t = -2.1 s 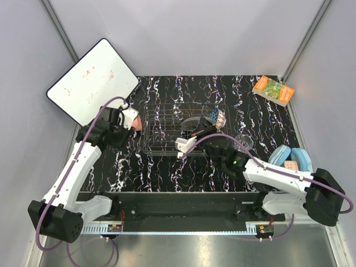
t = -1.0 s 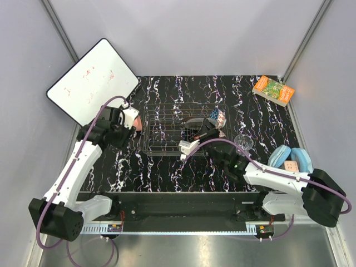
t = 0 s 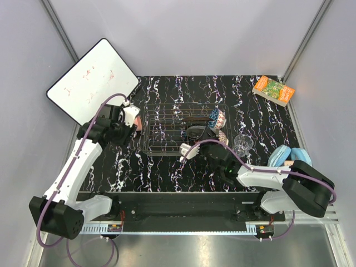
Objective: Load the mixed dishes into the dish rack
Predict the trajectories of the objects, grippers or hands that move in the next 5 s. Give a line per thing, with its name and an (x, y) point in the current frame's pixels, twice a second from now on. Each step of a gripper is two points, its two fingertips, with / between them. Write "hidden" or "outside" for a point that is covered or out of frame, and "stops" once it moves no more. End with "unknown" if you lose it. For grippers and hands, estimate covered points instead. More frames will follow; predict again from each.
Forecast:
clear glass plate: (201, 132) (204, 135) (217, 149) (236, 190) (238, 193) stops
wire dish rack: (185, 129) (185, 129) (185, 129) (185, 129) (185, 129) (185, 129) (185, 129) (183, 126) (180, 122) stops
blue and red patterned bowl: (217, 118) (217, 118) (217, 118) (217, 118) (217, 118) (217, 118) (217, 118) (214, 116) (210, 112) stops
brown patterned bowl: (219, 141) (219, 141) hidden (219, 141) hidden (219, 141) (219, 141) (215, 137) (211, 132) stops
dark red-brown plate: (196, 120) (196, 120) (196, 120) (196, 120) (196, 120) (196, 120) (196, 120) (194, 116) (190, 112) stops
robot's left gripper: (120, 138)/(129, 143) (119, 131)/(127, 135) (124, 127)/(131, 129) (123, 124)/(130, 127) (127, 123)/(134, 127) (141, 117)/(148, 123) (135, 117)/(143, 123) (130, 115)/(138, 121) (129, 115)/(137, 121) (134, 122)/(141, 128) (143, 140)/(148, 146)
robot's right gripper: (206, 128)/(206, 127) (208, 129)/(214, 118) (215, 121)/(230, 110) (207, 121)/(220, 109) (231, 136)/(252, 141) (226, 177)/(246, 187) (223, 187)/(242, 193) (217, 183)/(236, 189) (203, 179)/(222, 183) (198, 177)/(217, 180) (209, 166)/(228, 174)

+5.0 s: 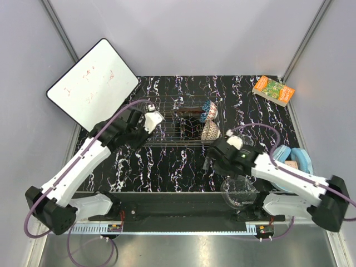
clear glass plate: (239, 192) (239, 192) (239, 192) (239, 192) (239, 192) (240, 192) (231, 191) (224, 184) (189, 174) (166, 161) (166, 161)
blue and red patterned bowl: (209, 111) (209, 111) (209, 111) (209, 111) (209, 111) (209, 111) (209, 111) (209, 111) (209, 111) (207, 102) (207, 102)
brown patterned bowl: (210, 131) (210, 131) (210, 131) (210, 131) (210, 131) (210, 131) (210, 131) (210, 131) (210, 131) (211, 121) (211, 121)
dark red-brown plate: (190, 111) (190, 111) (190, 111) (190, 111) (190, 111) (190, 111) (190, 111) (190, 111) (190, 111) (188, 103) (188, 103)
robot's left gripper: (139, 138)/(144, 144) (187, 158)/(189, 166) (228, 172)/(230, 181) (241, 181)/(241, 196) (246, 187)/(248, 201) (249, 184)/(252, 199) (245, 181)/(248, 197) (239, 172)/(242, 190) (205, 160)/(209, 177) (189, 144)/(195, 160) (143, 136)/(155, 150)
robot's right gripper: (206, 168)/(225, 175) (229, 137)/(244, 150) (257, 133)/(271, 146) (261, 132)/(275, 144) (289, 127)/(297, 140) (293, 124)/(301, 137) (288, 123)/(298, 136) (280, 123)/(293, 136) (257, 129)/(273, 140) (233, 148)/(251, 156) (205, 160)/(223, 162)

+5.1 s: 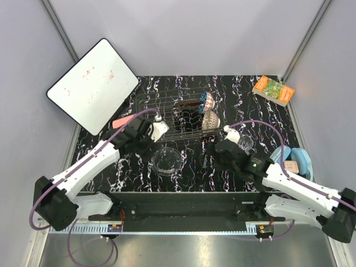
clear glass plate: (166, 161) (167, 161) (168, 159) (171, 159) (173, 159) (175, 161) (179, 165) (179, 165) (185, 166) stops
robot's left gripper: (140, 142)/(151, 156) (143, 154)/(152, 167) (148, 154)/(155, 166) (159, 158)/(163, 172) (156, 148)/(161, 162) (165, 148)/(169, 162) (171, 156)/(175, 171) (163, 151)/(168, 165) (173, 159)/(176, 173) (175, 165)/(177, 180) (181, 158)/(184, 172)
robot's right gripper: (201, 160)/(218, 162) (182, 162)/(198, 162) (178, 164)/(194, 163) (180, 165)/(195, 163) (182, 161)/(196, 160) (181, 162)/(195, 161) (182, 164)/(196, 165) (184, 170)/(198, 171) (193, 179)/(208, 181) (196, 181)/(212, 184) (198, 185)/(213, 187)

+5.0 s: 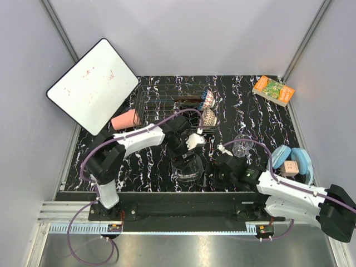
clear glass plate: (187, 167) (187, 168) (187, 168) (187, 166) (187, 166) (188, 168) (190, 169) (192, 171) (192, 173) (190, 178) (189, 182)
robot's left gripper: (180, 156)/(184, 170) (181, 168)/(184, 182) (182, 173)/(184, 186) (171, 145)/(179, 157) (170, 152)/(181, 161) (176, 159)/(186, 167) (179, 162)/(189, 170) (181, 164)/(190, 172) (181, 164)/(190, 172) (180, 166)/(190, 174) (183, 167)/(192, 176)
robot's right gripper: (198, 184)/(213, 186) (197, 187)/(212, 190) (195, 186)/(210, 189) (198, 179)/(212, 182) (198, 174)/(211, 177) (197, 174)/(210, 178) (194, 172)/(207, 177) (195, 174)/(210, 179) (196, 174)/(212, 180) (191, 168)/(205, 175) (195, 173)/(210, 179)

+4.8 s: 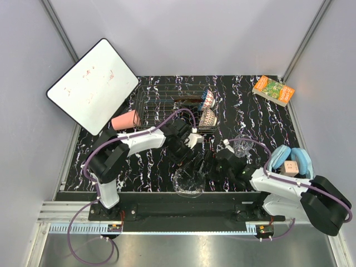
clear glass plate: (189, 181) (189, 182) (188, 181) (186, 181) (193, 181) (192, 181) (196, 172) (210, 140) (208, 120) (215, 116) (215, 118)
robot's left gripper: (183, 167)/(192, 176) (182, 166)/(191, 175) (179, 165)/(188, 174) (177, 169)/(186, 178) (179, 170)/(186, 180) (178, 174)/(185, 184) (171, 160)/(178, 170) (151, 110)/(164, 126) (150, 104)/(160, 121) (158, 108)/(165, 126) (159, 117)/(164, 134)
robot's right gripper: (194, 169)/(207, 176) (196, 181)/(210, 187) (193, 189)/(207, 197) (185, 187)/(196, 197) (188, 183)/(197, 190) (186, 176)/(189, 178) (194, 172)/(195, 172) (204, 137)/(205, 138) (205, 112)/(206, 113) (210, 111)/(212, 112) (211, 112)/(212, 113)

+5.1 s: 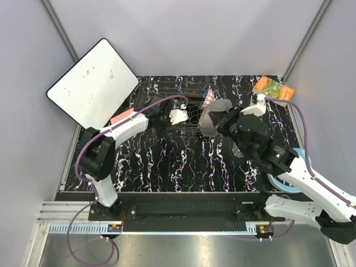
clear glass plate: (215, 118) (214, 119) (213, 120) (203, 120) (194, 120) (192, 124) (190, 127) (189, 127) (188, 131) (188, 133) (192, 138)
wire dish rack: (175, 107) (176, 108) (176, 112) (176, 119) (176, 124) (176, 125) (176, 125) (177, 126) (178, 130) stops
blue and red patterned bowl: (207, 98) (208, 99) (207, 101) (205, 105) (203, 107) (203, 107) (203, 107) (203, 108) (206, 112) hidden hidden
brown patterned bowl: (207, 117) (208, 118) (209, 120) (209, 126) (210, 130) (210, 130) (210, 130) (210, 131) (211, 138) (210, 140) (210, 140)
dark red-brown plate: (189, 98) (189, 99) (188, 102) (186, 108) (184, 112) (184, 113) (184, 113) (184, 113) (186, 117) stops
robot's left gripper: (160, 116)/(165, 133) (163, 125)/(165, 132) (170, 134)/(171, 142) (168, 143)/(170, 151) (165, 151)/(169, 166) (162, 139)/(168, 157) (161, 137)/(168, 155) (161, 137)/(168, 155) (160, 136)/(168, 154) (157, 139)/(165, 157) (155, 140)/(163, 159)
robot's right gripper: (211, 113)/(212, 114) (211, 113)/(213, 115) (212, 114)/(213, 116) (202, 114)/(203, 116) (194, 112)/(195, 114) (195, 118)/(195, 119) (193, 121)/(194, 123) (194, 121)/(194, 123) (195, 126)/(195, 127) (193, 127)/(193, 129) (190, 126)/(195, 143)

